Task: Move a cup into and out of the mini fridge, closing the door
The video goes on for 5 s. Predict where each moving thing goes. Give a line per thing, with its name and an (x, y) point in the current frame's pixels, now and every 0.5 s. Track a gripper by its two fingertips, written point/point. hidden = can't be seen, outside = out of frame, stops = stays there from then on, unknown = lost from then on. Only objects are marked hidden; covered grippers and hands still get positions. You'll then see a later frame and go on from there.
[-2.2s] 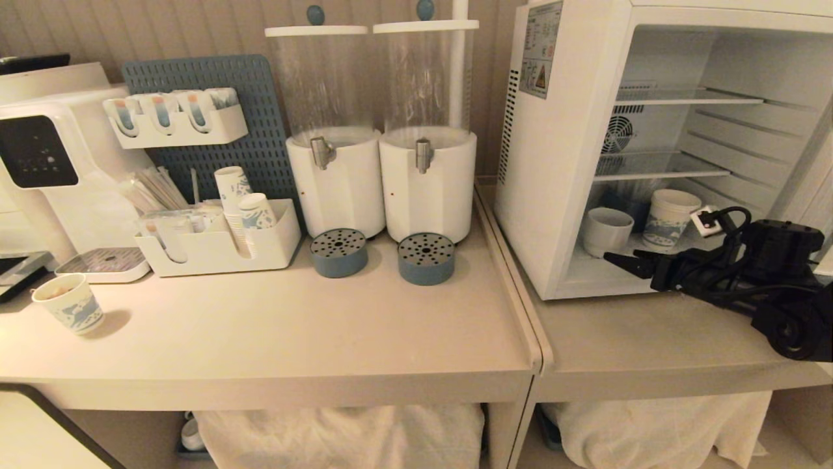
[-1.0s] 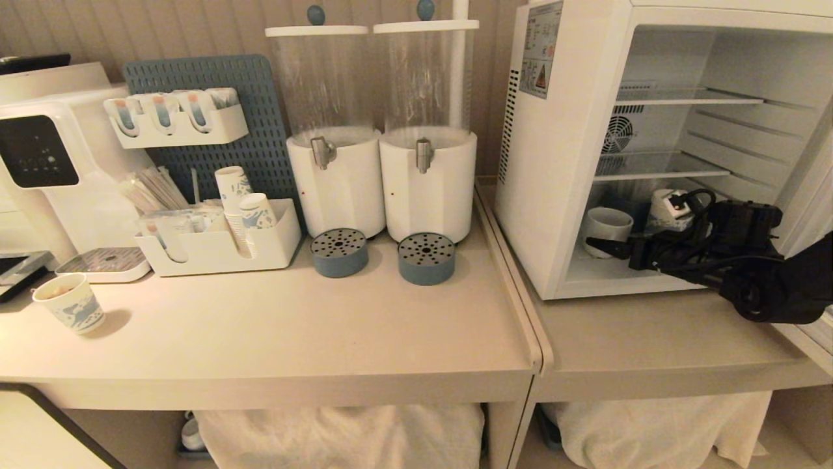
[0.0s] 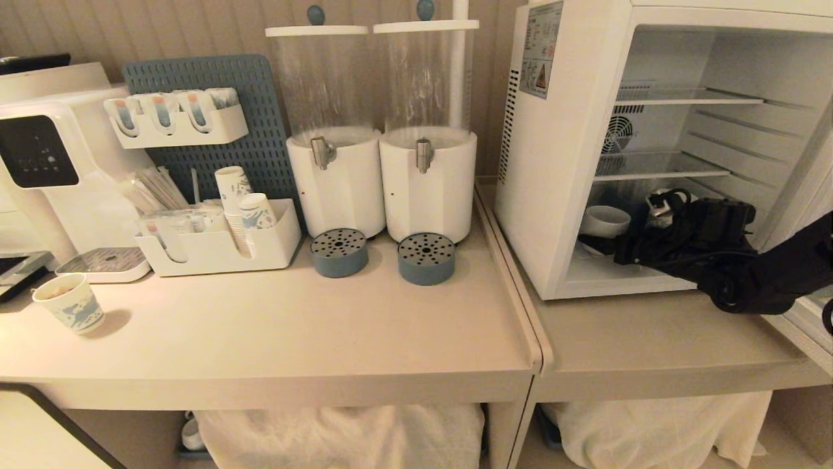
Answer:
white ceramic cup: (604, 229) (607, 229) (609, 228) (635, 229) (660, 229) (734, 260) (816, 295) hidden hidden hidden hidden
robot's right gripper: (581, 244)/(617, 241) (578, 244)/(614, 241) (585, 244)/(611, 242) (593, 246)/(619, 244) (621, 249)/(649, 246) (687, 265)/(714, 256) (811, 319)/(817, 301) outside outside outside outside

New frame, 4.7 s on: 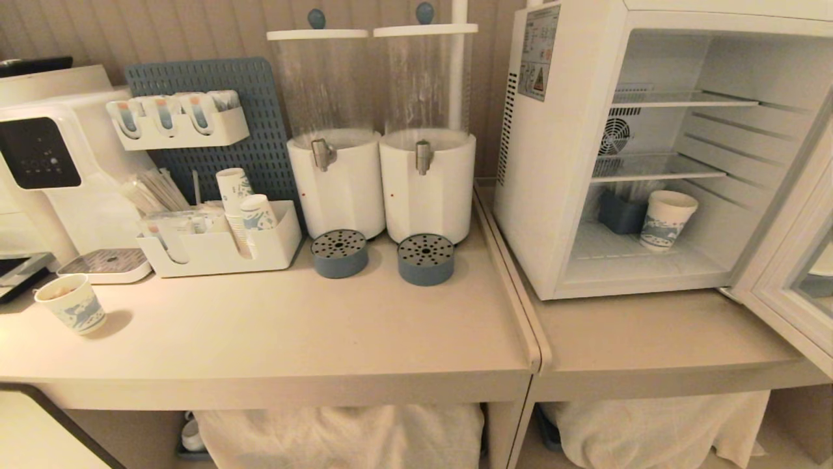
mini fridge glass door: (799, 255) (801, 256) (803, 257) (809, 262) (821, 274) hidden hidden hidden hidden hidden hidden

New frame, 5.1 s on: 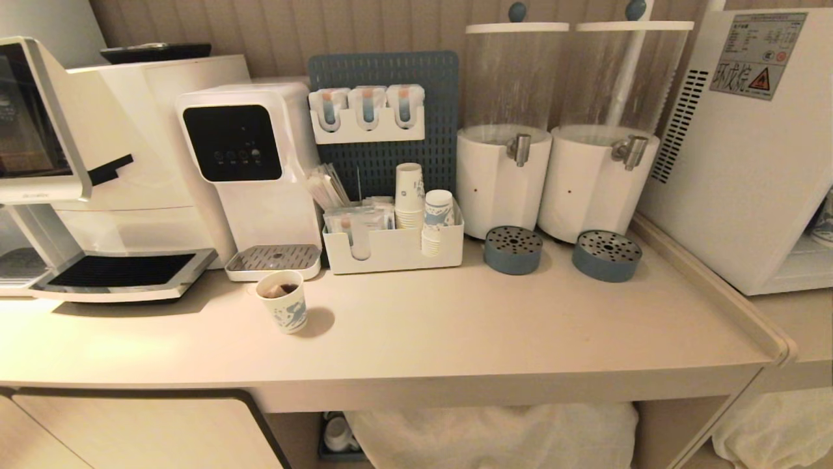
white ceramic cup: hidden (773, 244) (664, 267) (613, 272) (592, 279) stops
robot's right gripper: outside (710, 268)/(751, 263) (616, 295)/(641, 281) (583, 295)/(610, 287) (567, 305)/(593, 296) (565, 309)/(592, 302) (571, 310)/(597, 304) (569, 312)/(600, 306) (568, 317)/(600, 310) stops

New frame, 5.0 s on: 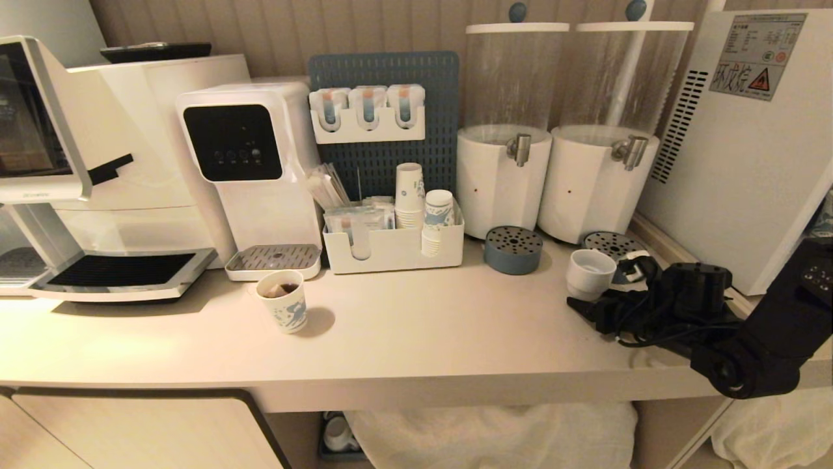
white ceramic cup: (591, 275) (591, 275) (591, 275) (591, 275) (591, 275) (591, 275) (591, 275) (590, 273) (588, 270) (579, 259) (564, 244)
robot's right gripper: (570, 323)/(604, 316) (574, 330)/(608, 322) (584, 338)/(621, 328) (605, 336)/(651, 323) (642, 345)/(695, 325) (753, 346)/(772, 331) outside outside outside stops

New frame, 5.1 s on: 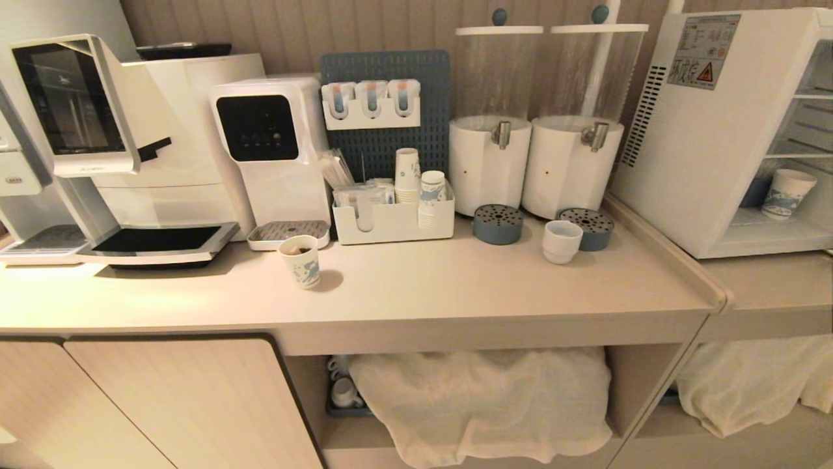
white ceramic cup: (561, 241) (521, 242) (475, 244) (428, 245) (381, 246) (337, 246) (293, 248) (268, 249) (244, 250) (234, 250) (234, 250)
mini fridge glass door: hidden (824, 245) (812, 230) (799, 215) (786, 199) (761, 201) (729, 203) (713, 205) (696, 208) stops

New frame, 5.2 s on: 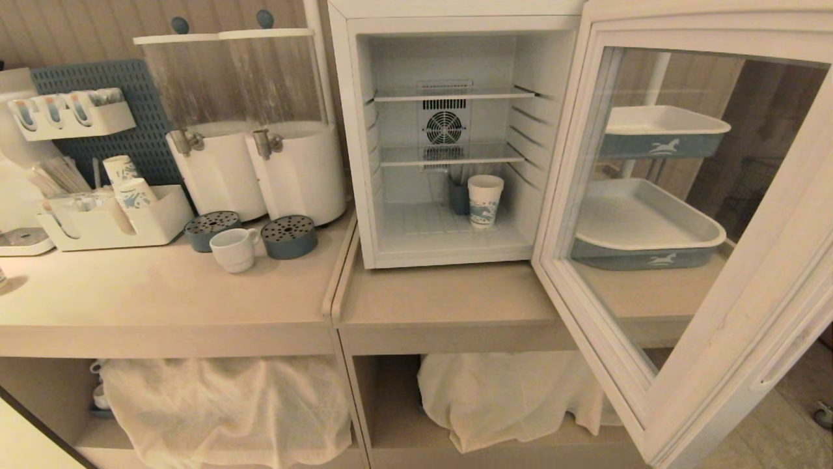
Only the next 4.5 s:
mini fridge glass door: (690, 208) (690, 208) (690, 208) (690, 208) (690, 208) (686, 208) (679, 208) (630, 200) (533, 182) (468, 154)
robot's right gripper: outside outside outside outside outside (782, 277)/(782, 277) (719, 281)/(719, 281) (656, 266)/(656, 265) (560, 213)/(561, 213) (492, 170)/(493, 169)

